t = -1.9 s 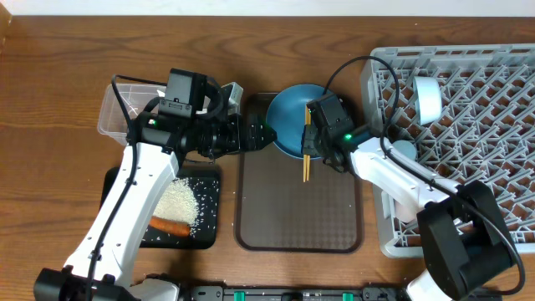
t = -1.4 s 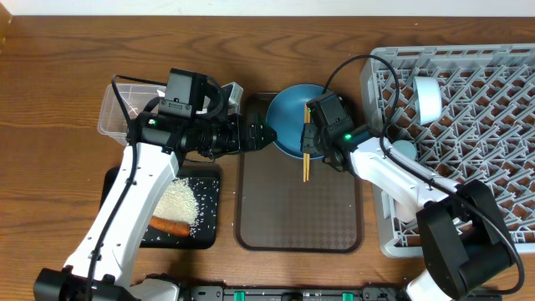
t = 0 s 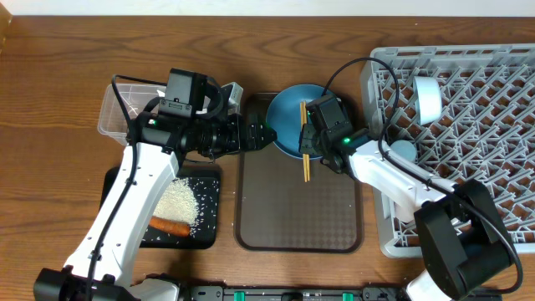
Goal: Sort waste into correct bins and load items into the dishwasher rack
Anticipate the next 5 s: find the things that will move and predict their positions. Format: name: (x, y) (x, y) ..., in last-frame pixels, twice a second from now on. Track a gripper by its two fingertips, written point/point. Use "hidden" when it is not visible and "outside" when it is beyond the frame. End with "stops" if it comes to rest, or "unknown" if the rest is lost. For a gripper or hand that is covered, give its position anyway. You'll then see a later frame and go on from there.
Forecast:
wooden chopstick: (307, 141) (308, 141) (311, 141) (308, 141) (308, 140) (308, 141) (309, 141) (310, 141) (311, 141) (349, 132) (430, 115)
robot's right gripper: (308, 136)/(314, 137) (306, 138)/(311, 139) (307, 137)/(313, 138) (313, 133)/(321, 134) (311, 131)/(319, 132) (307, 135)/(316, 136) (307, 139)/(316, 140) (308, 142)/(314, 143) (310, 139)/(310, 139) (319, 130)/(320, 130) (444, 109)/(444, 109)

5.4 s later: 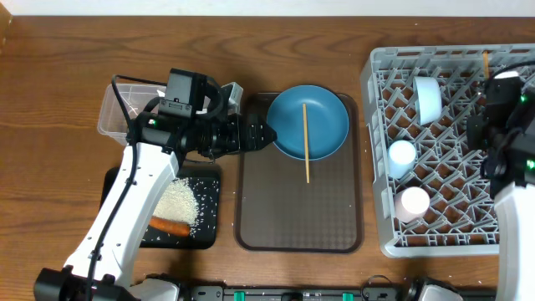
wooden chopstick: (489, 102) (475, 106) (459, 118) (443, 135) stops
wooden chopstick: (306, 143) (306, 143) (306, 143) (306, 143) (306, 143) (307, 143) (310, 142) (312, 141) (314, 140) (315, 140) (339, 111)
robot's right gripper: (489, 111)/(490, 111) (475, 113)/(475, 113) (469, 111)/(484, 108) (458, 99)/(466, 100) (361, 114)/(373, 116) (309, 129)/(323, 128) (307, 134)/(313, 134) (307, 133)/(313, 133) (309, 128)/(315, 128) (312, 127)/(312, 127) (333, 100)/(334, 100)

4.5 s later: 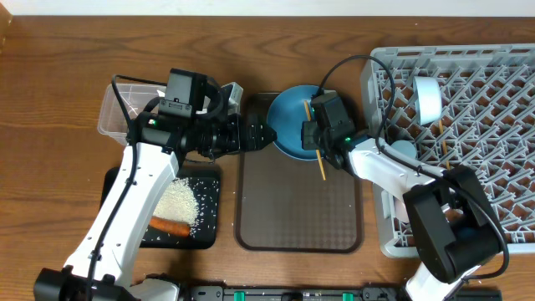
wooden chopstick: (315, 140) (339, 111) (438, 104) (474, 112) (464, 121) (460, 129) (456, 139) stops
robot's right gripper: (312, 127)/(312, 127) (333, 100)/(334, 100) (458, 92)/(459, 91) (478, 105)/(479, 105) (472, 103)/(474, 103) (466, 103)/(480, 100) (436, 84)/(447, 85) (327, 122)/(342, 122) (333, 132)/(349, 134) (333, 134)/(346, 135) (337, 136)/(344, 137)

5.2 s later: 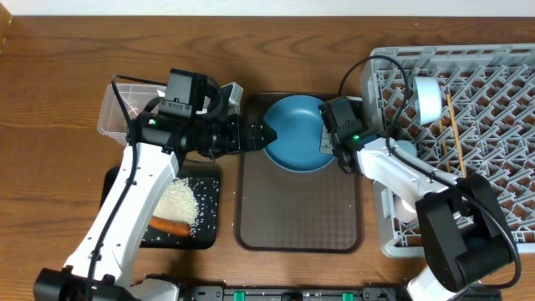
blue plate: (301, 134) (303, 122) (377, 97) (490, 90) hidden hidden hidden (533, 120) (495, 132) stops
robot's right gripper: (340, 135)/(341, 135) (346, 113)/(346, 113) (426, 88)/(426, 88) outside outside outside outside (505, 86)/(527, 82) (448, 94)/(476, 88) (390, 79)/(441, 70) (376, 101)/(423, 90)

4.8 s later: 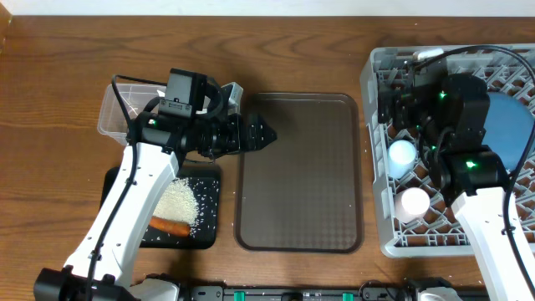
robot's left gripper: (244, 140)/(276, 134) (244, 140)/(276, 134) (244, 140)/(276, 134) (244, 140)/(276, 134) (244, 140)/(276, 134) (244, 140)/(276, 134) (244, 140)/(276, 134) (244, 140)/(276, 134) (244, 136)/(277, 139) (211, 174)/(248, 212) (195, 225)/(232, 262)
robot's right gripper: (379, 87)/(427, 77) (374, 120)/(419, 110) (396, 140)/(450, 127) (444, 199)/(523, 192) (420, 163)/(479, 160) (397, 166)/(444, 164) (392, 171)/(437, 170) stops

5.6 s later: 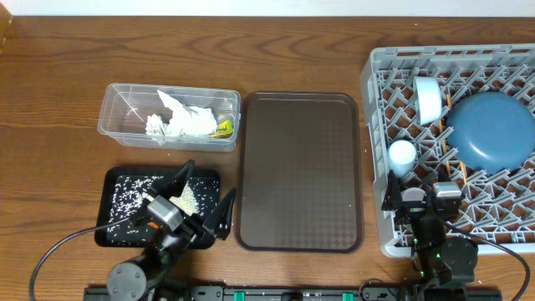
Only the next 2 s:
robot's left gripper: (193, 161)/(234, 190) (192, 167)/(230, 180) (166, 169)/(206, 172) stops

